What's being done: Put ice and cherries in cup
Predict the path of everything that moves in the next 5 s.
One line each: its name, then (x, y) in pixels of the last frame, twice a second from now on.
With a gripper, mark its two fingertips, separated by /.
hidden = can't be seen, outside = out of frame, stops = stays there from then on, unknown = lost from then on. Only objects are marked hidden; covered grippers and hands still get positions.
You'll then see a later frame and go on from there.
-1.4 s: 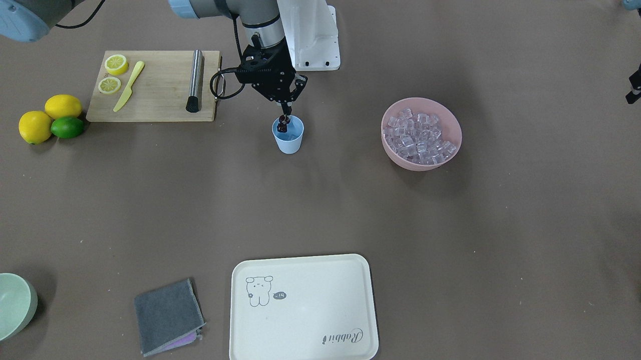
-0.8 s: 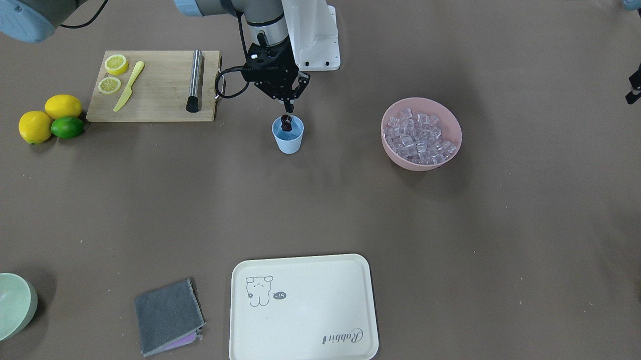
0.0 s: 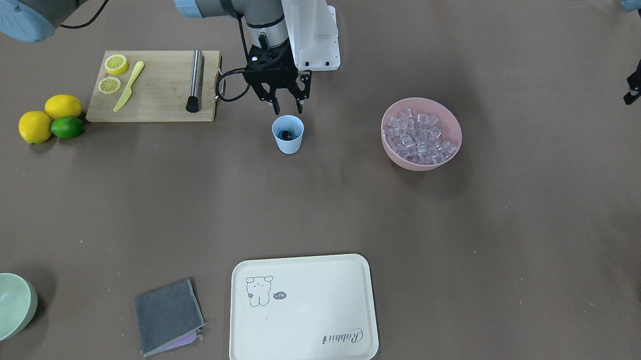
robot's left gripper: outside/(627, 102) outside/(626, 101) outside outside stops
robot's right gripper: (299, 113)/(279, 113) (294, 118)/(259, 120) (236, 142)/(197, 145) (115, 153)/(66, 160) outside outside outside outside outside stops

